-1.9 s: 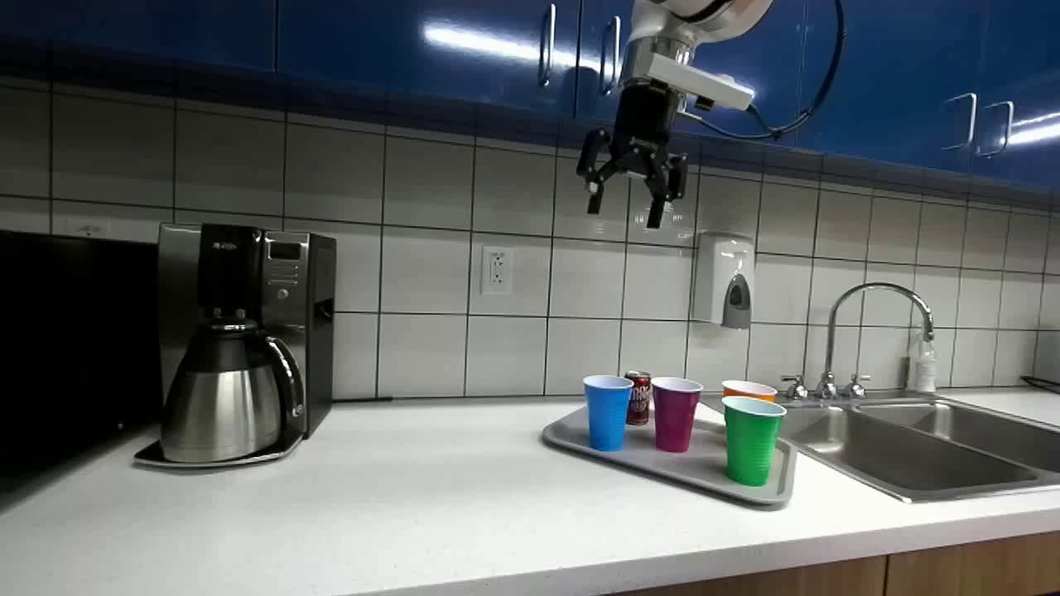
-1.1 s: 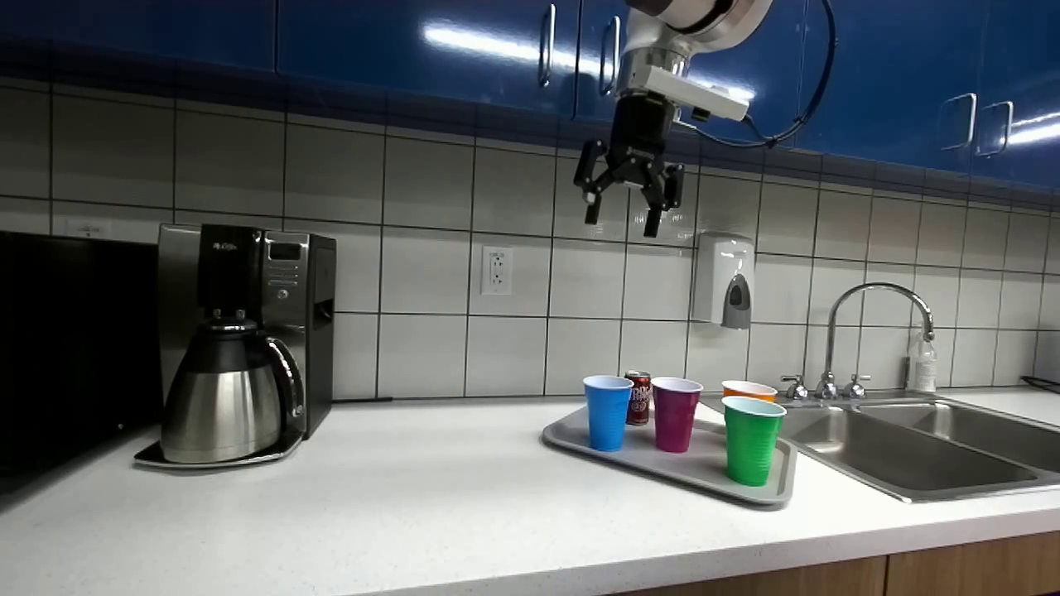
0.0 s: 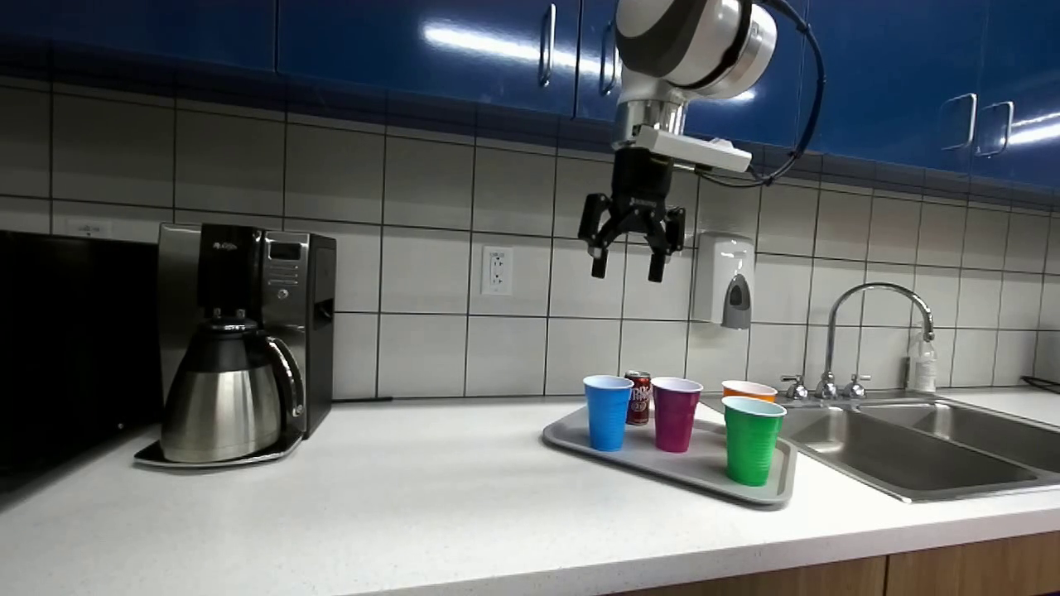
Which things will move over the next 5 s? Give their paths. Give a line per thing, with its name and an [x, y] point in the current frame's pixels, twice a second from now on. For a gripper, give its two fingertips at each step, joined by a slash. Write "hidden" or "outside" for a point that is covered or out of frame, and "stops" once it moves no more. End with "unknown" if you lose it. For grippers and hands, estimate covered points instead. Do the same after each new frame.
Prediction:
gripper: [651, 280]/[601, 278] [651, 301]/[603, 302] [638, 323]/[592, 326] [625, 342]/[582, 346] [619, 347]/[577, 352] [609, 356]/[569, 360] [603, 370]/[563, 375] [600, 381]/[560, 386] [602, 392]/[562, 397] [591, 404]/[571, 407] [583, 401]/[581, 401]

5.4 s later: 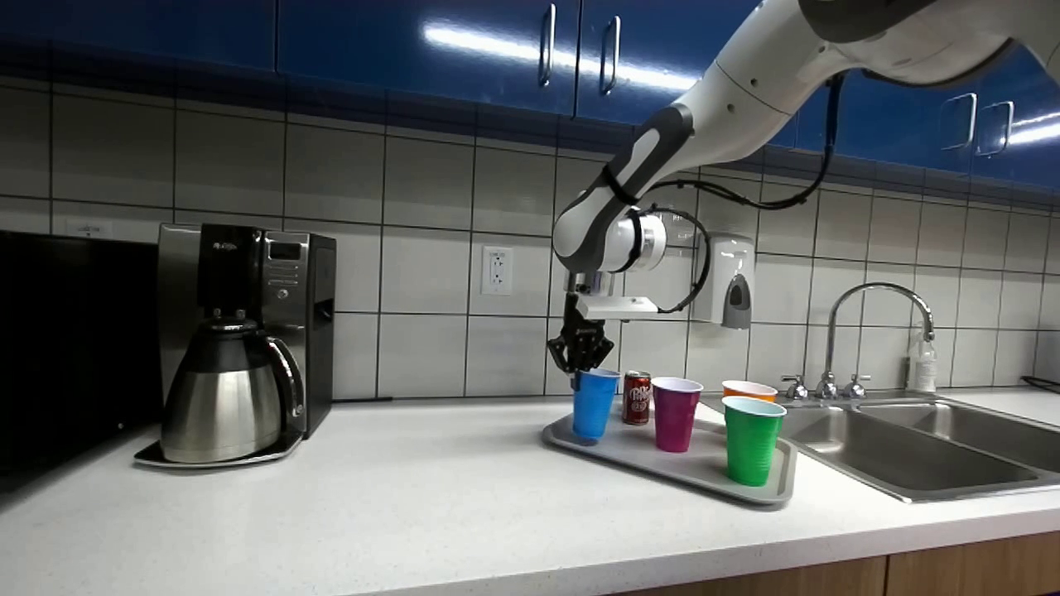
blue plastic cup: [593, 402] [575, 391] [560, 392] [545, 397] [530, 401] [528, 409] [526, 417] stops
gripper: [577, 390]/[575, 390] [560, 376]/[558, 376] [539, 376]/[537, 376] [522, 377]/[520, 377] [516, 387]/[514, 387] [515, 397]/[513, 397] [521, 399]/[508, 401] [532, 390]/[499, 397] [534, 375]/[498, 382] [539, 360]/[504, 366] [557, 357]/[522, 363]

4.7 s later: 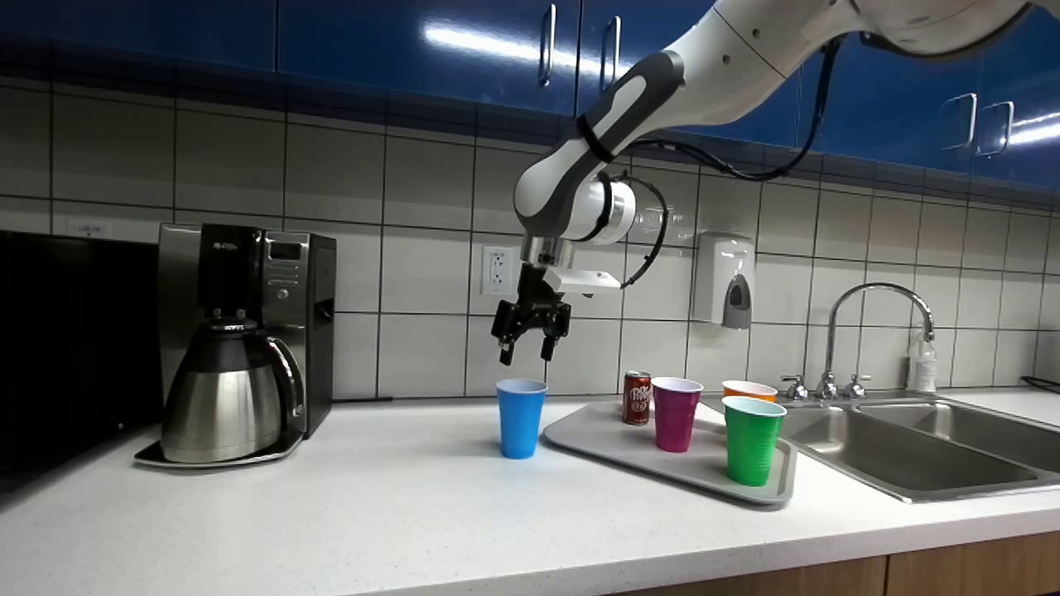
gripper: [543, 359]/[508, 364] [564, 355]/[529, 361] [588, 352]/[553, 358] [614, 353]/[579, 360] [641, 358]/[605, 366] [669, 362]/[631, 371] [687, 368]/[648, 377] [692, 375]/[653, 384] [690, 382]/[651, 392] [688, 392]/[650, 401] [679, 401]/[655, 407]

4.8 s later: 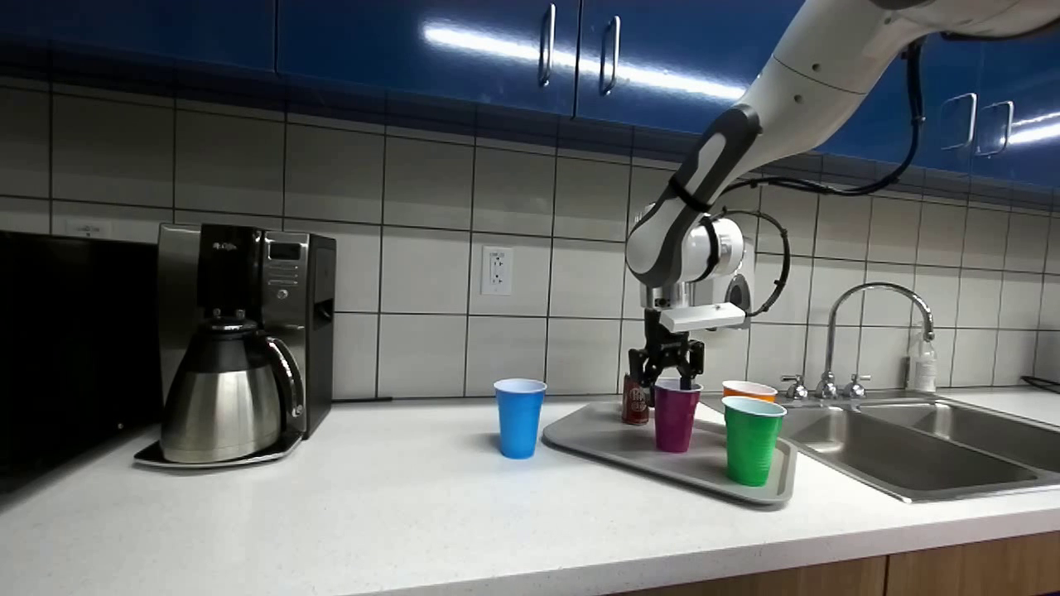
purple plastic cup: [674, 414] [678, 414] [681, 414] [677, 406] [665, 397] [648, 393] [633, 391] [622, 393] [613, 401] [605, 410] [598, 418]
gripper: [684, 397]/[652, 406] [672, 404]/[662, 407] [667, 404]/[666, 404] [663, 397]/[662, 398] [651, 385]/[650, 386] [634, 382]/[633, 382] [619, 380]/[618, 380] [608, 383]/[607, 383] [599, 390]/[598, 391] [590, 397]/[589, 398] [584, 405]/[583, 406]

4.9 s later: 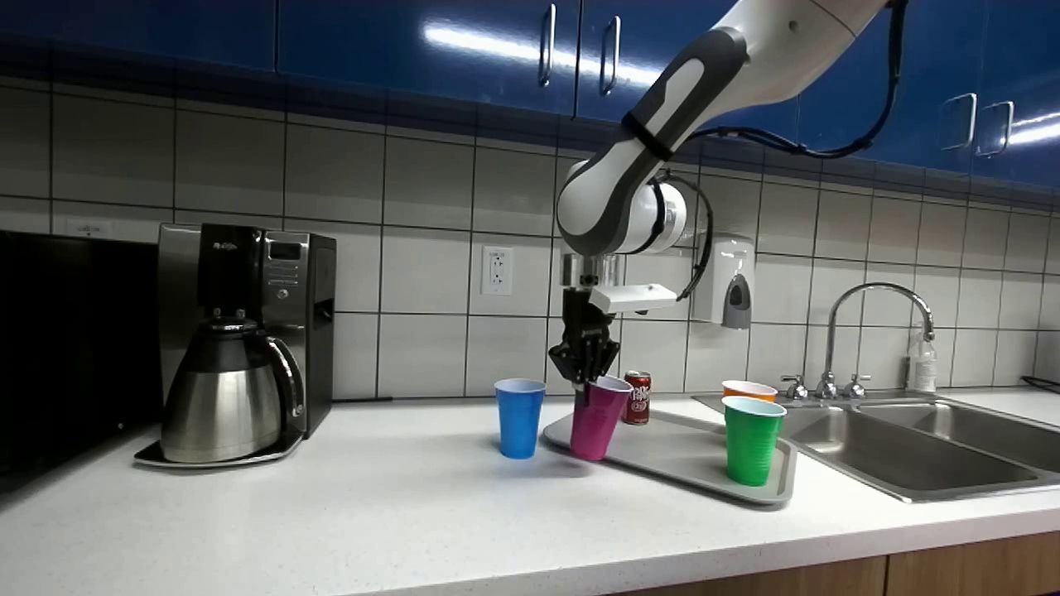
purple plastic cup: [598, 417] [596, 425] [593, 432] stops
gripper: [584, 404]/[583, 404] [583, 415]/[582, 415] [584, 421]/[580, 423] [594, 415]/[568, 424] [599, 406]/[561, 419] [600, 399]/[563, 411] [605, 381]/[567, 392] [618, 368]/[581, 378] [634, 367]/[597, 376] [654, 372]/[616, 382] [673, 377]/[635, 387]

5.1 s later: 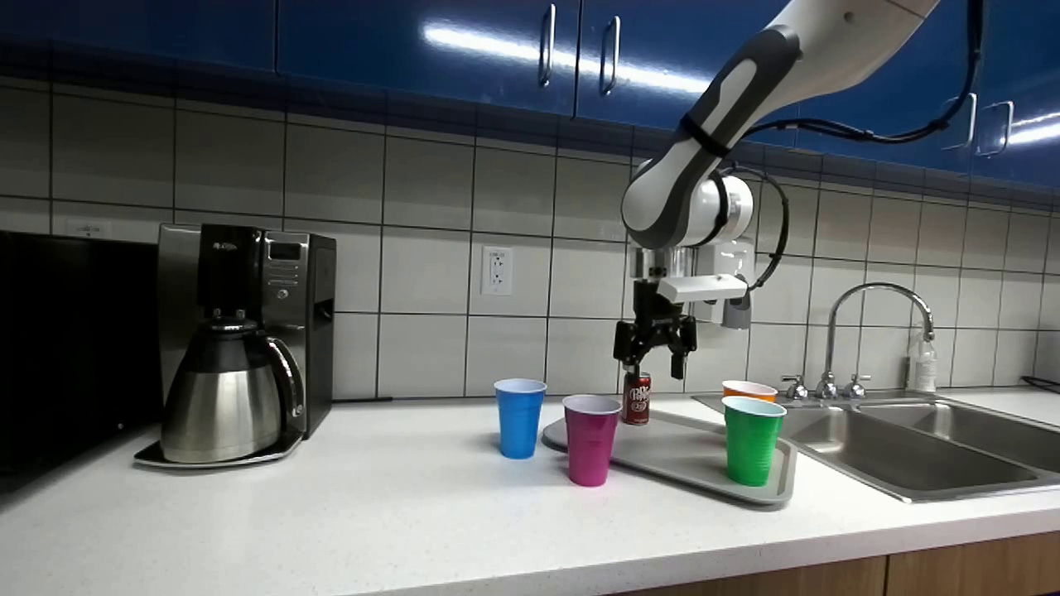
gripper: [675, 377]/[637, 387] [689, 375]/[651, 384] [705, 375]/[665, 384] [720, 383]/[678, 392] [737, 390]/[692, 400] [752, 398]/[705, 408] [761, 405]/[713, 415] [762, 416]/[715, 426] [749, 423]/[722, 429] [734, 426]/[733, 427] [731, 422]/[729, 423]

